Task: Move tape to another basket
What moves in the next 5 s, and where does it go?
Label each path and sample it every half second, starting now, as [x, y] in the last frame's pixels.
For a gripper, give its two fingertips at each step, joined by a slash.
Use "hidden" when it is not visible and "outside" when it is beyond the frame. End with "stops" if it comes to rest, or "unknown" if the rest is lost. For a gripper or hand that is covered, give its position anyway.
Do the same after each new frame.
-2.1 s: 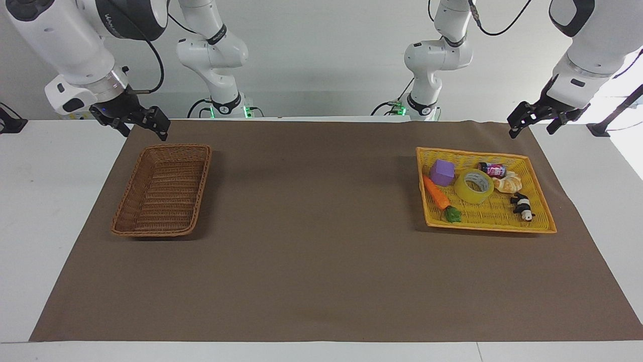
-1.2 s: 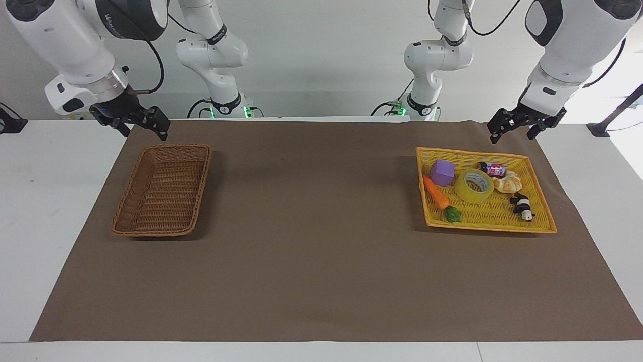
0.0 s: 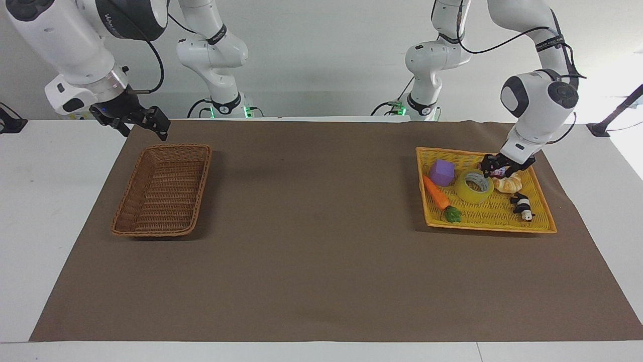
yellow tape roll: [474, 186] [474, 186] [474, 186] [472, 183] [459, 183] [376, 177] [353, 172] stops
robot's left gripper: [487, 176]/[507, 175] [479, 182]/[498, 183] [476, 185]/[488, 185] [481, 187]/[487, 188] [473, 189]/[480, 190] [376, 182]/[382, 184] [361, 179]/[368, 181] stops
robot's right gripper: [128, 134]/[163, 138] [128, 134]/[163, 138] [128, 134]/[164, 138] [128, 134]/[163, 138] [128, 134]/[163, 138] [128, 134]/[164, 138] [175, 148]/[204, 135] [254, 165]/[273, 147] [314, 171]/[334, 154] [335, 175]/[354, 160] [331, 176]/[350, 162]

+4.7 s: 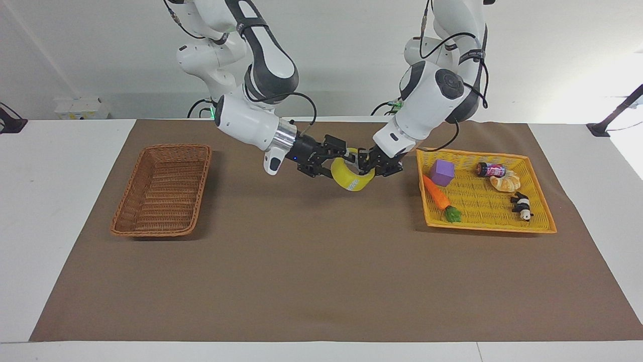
yellow tape roll: [352, 171] [352, 170] [353, 169] [354, 169] [354, 169] [325, 171] [249, 170] [177, 156] [171, 170] [174, 176] [170, 182]
robot's left gripper: [360, 178]/[367, 180] [361, 177]/[367, 179] [361, 178]/[367, 179] [362, 177]/[368, 179] [361, 177]/[372, 180] [415, 155]/[447, 164] [538, 153]/[578, 155] [531, 154]/[571, 158] [523, 155]/[564, 159] [529, 153]/[569, 157] [528, 153]/[568, 157]
robot's right gripper: [335, 175]/[354, 160] [331, 176]/[348, 163] [334, 174]/[351, 161] [340, 172]/[351, 163] [340, 171]/[351, 163] [335, 172]/[345, 164] [233, 174]/[239, 164] [162, 160]/[167, 150] [163, 177]/[167, 167] [163, 181]/[169, 171] [155, 186]/[165, 168]

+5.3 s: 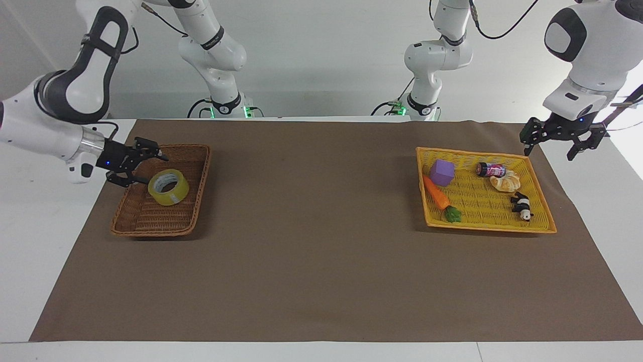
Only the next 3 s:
robot's left gripper: [528, 154]/[568, 157] [501, 146]/[537, 149] [508, 129]/[545, 132] [512, 126]/[549, 130] [511, 130]/[549, 133] [511, 131]/[547, 132] unknown
robot's right gripper: [148, 179]/[168, 157] [148, 153]/[180, 139] [122, 129]/[160, 126] [124, 130]/[161, 128] [125, 130]/[161, 129] [122, 124]/[159, 125] unknown

